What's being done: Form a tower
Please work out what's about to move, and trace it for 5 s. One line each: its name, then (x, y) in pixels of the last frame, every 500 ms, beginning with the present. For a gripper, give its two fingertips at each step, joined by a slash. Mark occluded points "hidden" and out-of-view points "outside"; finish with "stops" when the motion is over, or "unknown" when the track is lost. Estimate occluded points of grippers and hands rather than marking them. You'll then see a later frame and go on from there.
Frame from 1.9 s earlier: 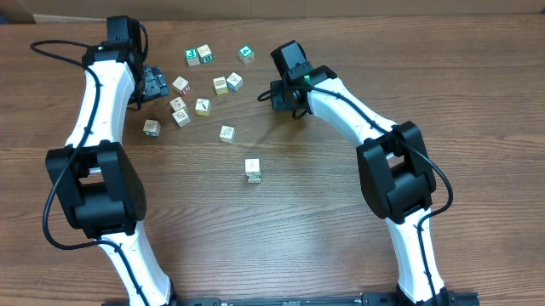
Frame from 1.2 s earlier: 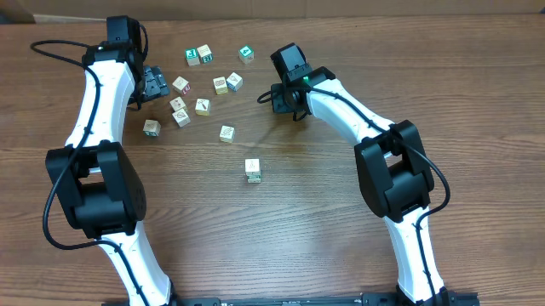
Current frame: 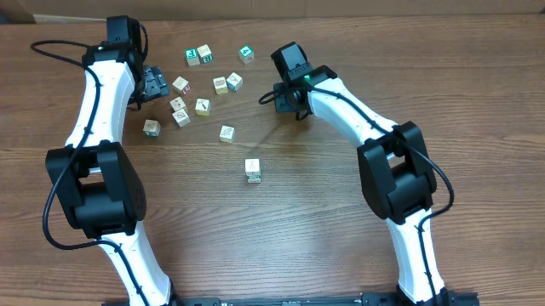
robot's right gripper: (288, 99)/(295, 98) (290, 86)/(298, 85) (262, 134)/(271, 133) (245, 159)/(254, 158) (250, 154)/(259, 154) (251, 159)/(259, 159) stops

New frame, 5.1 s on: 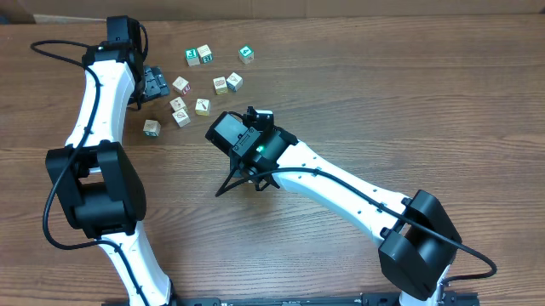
robot's right gripper: (248, 161)/(261, 161) (249, 161)/(260, 161) (250, 161)/(260, 161) (249, 162)/(260, 161) (249, 161)/(259, 160) (249, 161)/(259, 160) (249, 161)/(259, 160) (243, 162)/(264, 159) (244, 128)/(288, 122) (249, 143)/(294, 137) (236, 164)/(279, 156)

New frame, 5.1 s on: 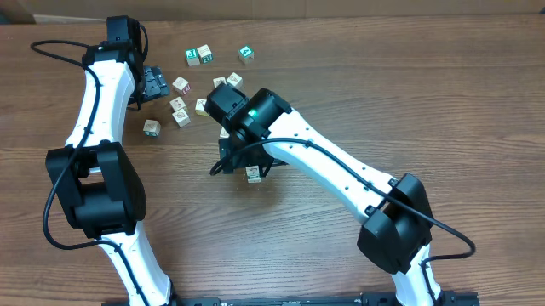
robot's right gripper: (236, 165)/(278, 158) (240, 166)/(276, 160) (245, 166)/(272, 161) (244, 164)/(271, 162) (242, 167)/(267, 165) (244, 169)/(266, 166) (247, 169)/(264, 167) (248, 169)/(262, 167) (249, 168)/(262, 167) (246, 169)/(265, 167) (240, 168)/(271, 166)

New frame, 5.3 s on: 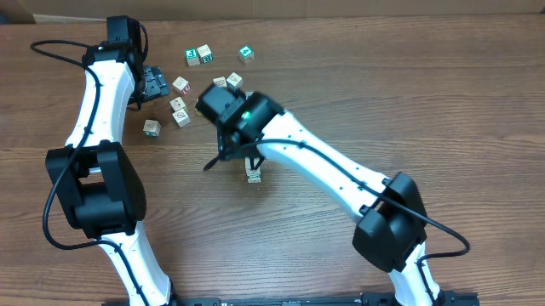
robot's right gripper: (235, 146)/(270, 143) (322, 83)/(365, 93) (399, 67)/(437, 89) (413, 67)/(451, 90) stops

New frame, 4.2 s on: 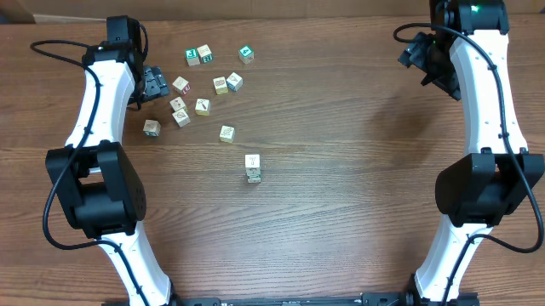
robot's left gripper: (119, 106)/(157, 92) (119, 106)/(157, 92) (119, 106)/(157, 92) (115, 102)/(153, 86) (74, 76)/(121, 53) (103, 81)/(145, 60) (127, 127)/(163, 110) (140, 174)/(174, 159) (142, 188)/(176, 173) (131, 189)/(169, 176) (125, 185)/(168, 175)

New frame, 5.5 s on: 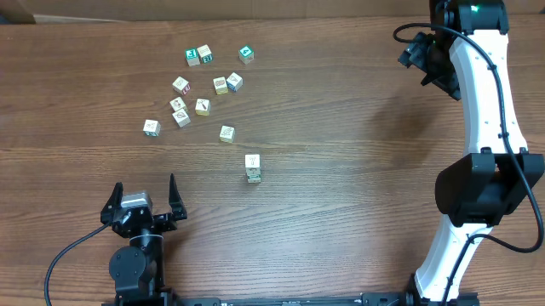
robot's right gripper: (413, 67)/(451, 90) (413, 67)/(451, 90) (413, 67)/(451, 90) (404, 39)/(451, 66) (425, 42)/(478, 73) (371, 33)/(424, 35) (384, 123)/(429, 122) (394, 153)/(443, 145) (393, 163)/(441, 155) (390, 165)/(437, 156) (379, 172)/(423, 161)

